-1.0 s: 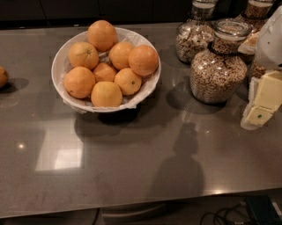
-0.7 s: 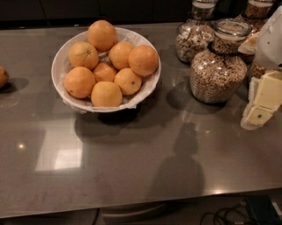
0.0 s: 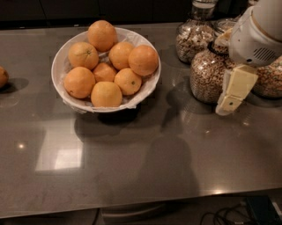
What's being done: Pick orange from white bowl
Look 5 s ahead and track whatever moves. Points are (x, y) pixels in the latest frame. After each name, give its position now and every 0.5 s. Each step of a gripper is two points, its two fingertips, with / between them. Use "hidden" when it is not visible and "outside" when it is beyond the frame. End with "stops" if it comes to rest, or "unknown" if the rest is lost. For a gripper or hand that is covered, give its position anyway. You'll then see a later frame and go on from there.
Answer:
cream two-finger gripper: (221, 112)/(216, 42) (212, 106)/(208, 34) (196, 98)/(195, 29) (179, 90)/(181, 26) (166, 80)/(173, 21) (152, 80)/(157, 23) (143, 81)/(145, 31) (143, 79)/(146, 34) (145, 76)/(148, 38) (143, 76)/(145, 40) (140, 76)/(143, 41)

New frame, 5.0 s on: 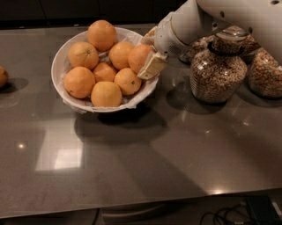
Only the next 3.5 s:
orange: (143, 60) (142, 60) (142, 60) (142, 60) (143, 60) (148, 45) (145, 34) (141, 27)
cream two-finger gripper: (140, 76)/(143, 41) (137, 80)/(139, 44) (136, 80)/(138, 45) (137, 79)/(139, 45) (137, 77)/(140, 46) (144, 63)/(144, 31) (142, 53)/(139, 19) (138, 48)/(133, 12)

